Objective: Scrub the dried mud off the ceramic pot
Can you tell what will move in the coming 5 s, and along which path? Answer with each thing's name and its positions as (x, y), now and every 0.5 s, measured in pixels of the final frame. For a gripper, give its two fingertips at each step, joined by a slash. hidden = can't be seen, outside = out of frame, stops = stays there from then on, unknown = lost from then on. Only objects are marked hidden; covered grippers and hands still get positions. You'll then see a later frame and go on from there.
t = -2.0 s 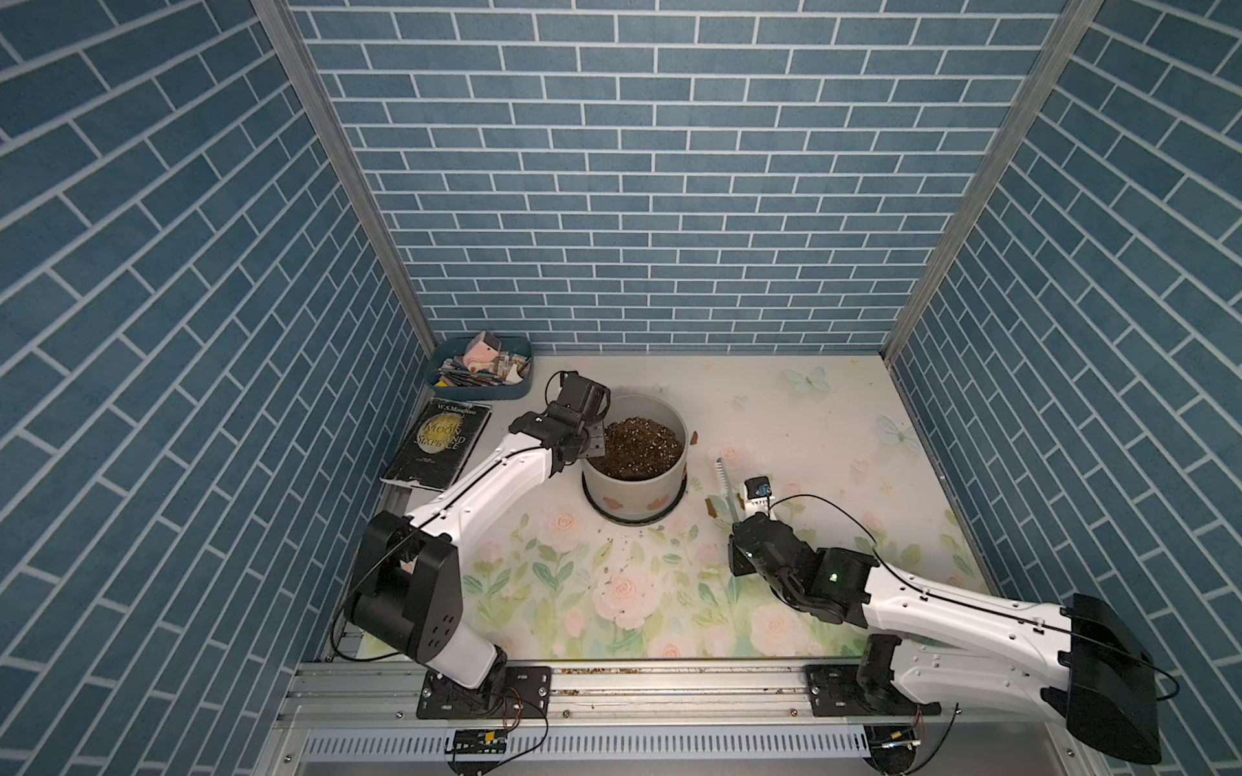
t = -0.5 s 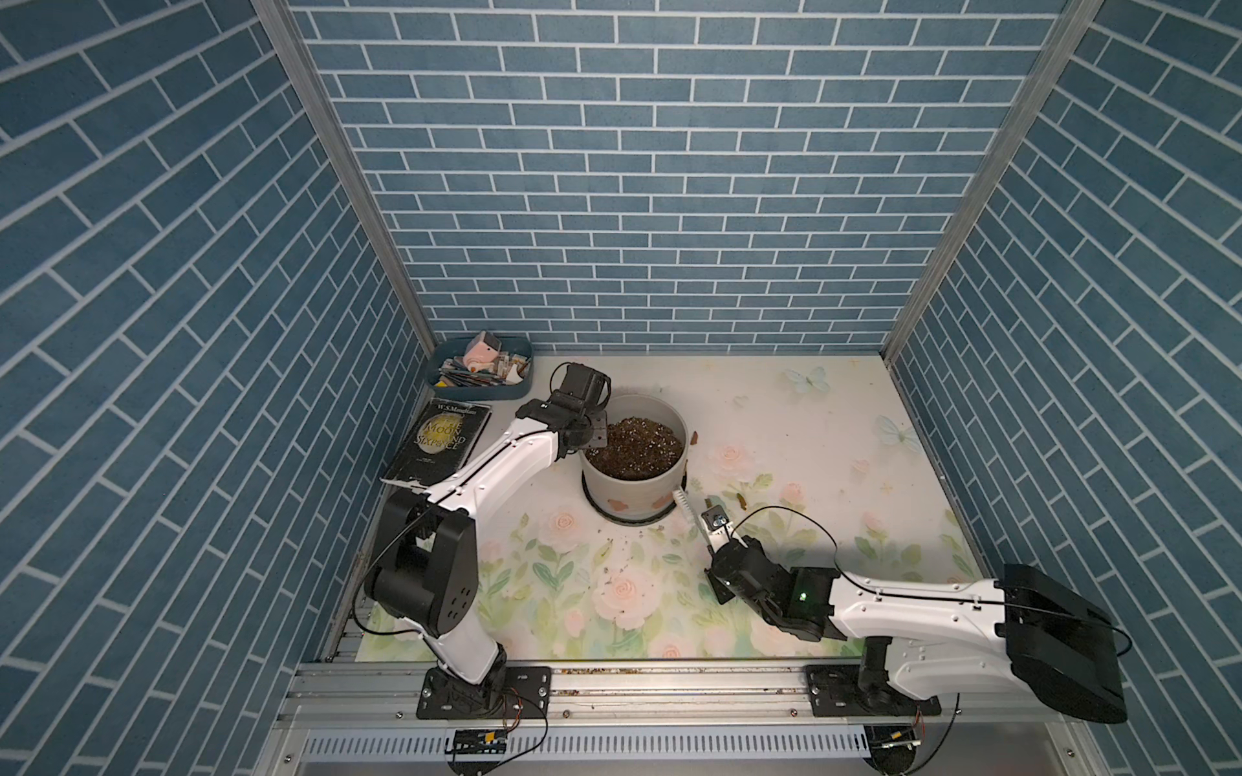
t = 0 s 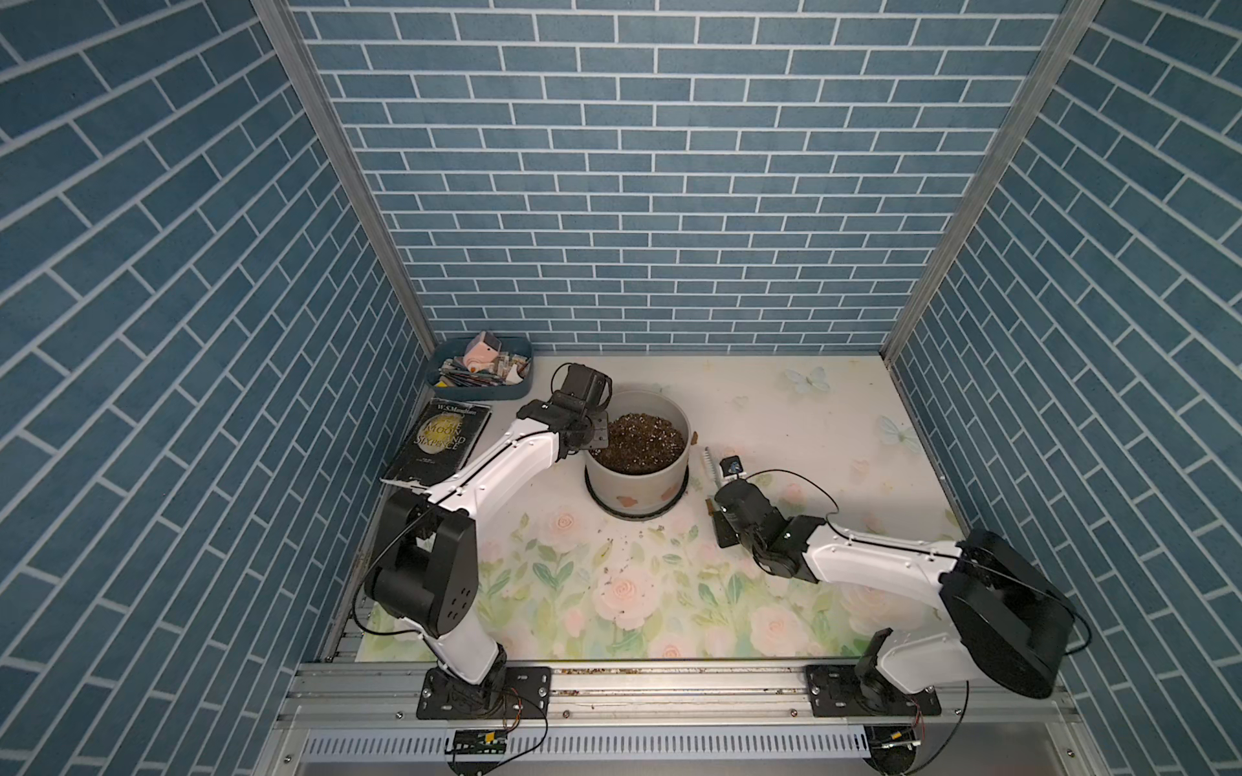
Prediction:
white ceramic pot with soil: (637, 452) (637, 452) (637, 452) (637, 452) (637, 452) (637, 452) (628, 456) (622, 459) (616, 463) stops
light blue scrub brush: (712, 477) (708, 483) (710, 484) (706, 482) (708, 475) (734, 475) (718, 489) (702, 490) (683, 488) (674, 499) (684, 507)
robot's left gripper: (583, 431)/(591, 431) (583, 431)/(591, 431) (583, 431)/(590, 431) (583, 431)/(590, 431) (583, 431)/(590, 431) (582, 431)/(589, 431) (561, 434)/(588, 430) (572, 420)/(598, 418) (560, 433)/(586, 429) stops
robot's right gripper: (725, 507)/(726, 506) (706, 505)/(707, 505) (725, 508)/(726, 508) (709, 503)/(710, 502) (717, 505)/(717, 505) (741, 507)/(742, 507) (722, 528)/(723, 527) (709, 520)/(710, 520) (687, 510)/(688, 510) (676, 532)/(677, 532) (679, 550)/(680, 549)

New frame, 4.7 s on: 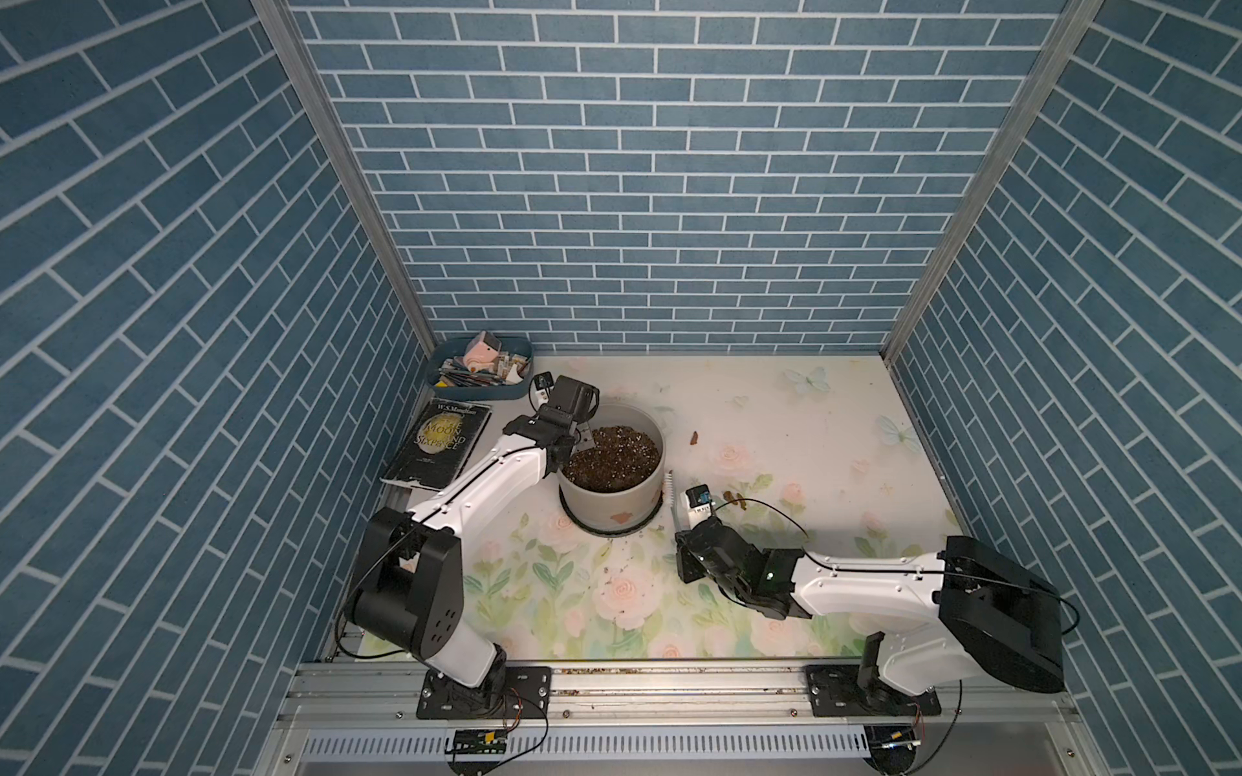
white ceramic pot with soil: (611, 468) (612, 466) (615, 464) (623, 449) (623, 440) (621, 440) (621, 440) (624, 445) stops
light blue scrub brush: (673, 504) (691, 509) (698, 508) (672, 516) (678, 529) (722, 508) (770, 487) (791, 484) (794, 482) (780, 469) (778, 473)
robot's right gripper: (676, 537)/(677, 537) (687, 556)/(688, 556) (711, 536)/(712, 536) (677, 539)/(678, 538) (677, 560)/(679, 559) (732, 535)/(733, 535) (764, 515)/(765, 515) (793, 506)/(794, 506) (794, 509)/(795, 509) (777, 492)/(778, 492) (768, 491)/(792, 498)

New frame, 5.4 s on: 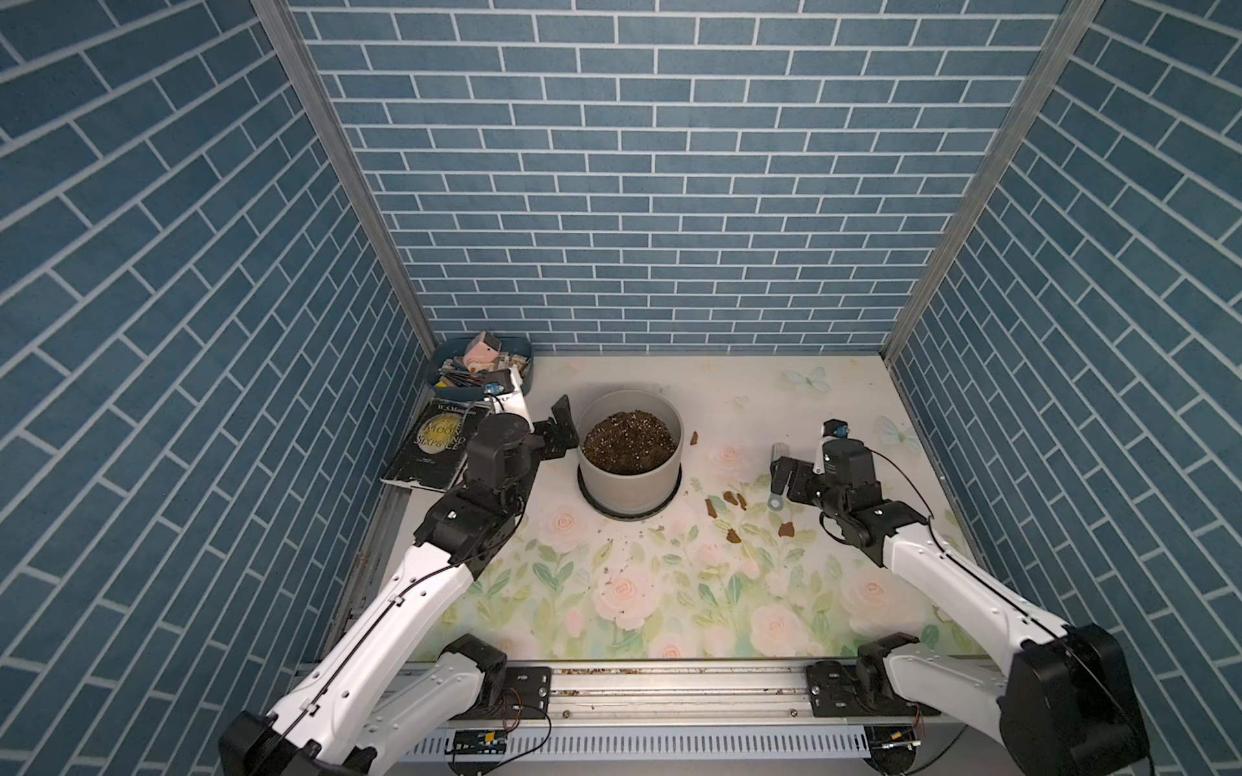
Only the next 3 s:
robot's left gripper: (517, 407)/(567, 399) (462, 443)/(515, 421) (440, 466)/(489, 443) (463, 464)/(512, 450) stops
robot's right gripper: (773, 465)/(818, 475) (810, 448)/(861, 462) (873, 482)/(924, 510) (838, 463)/(888, 475) (831, 456)/(882, 464) stops

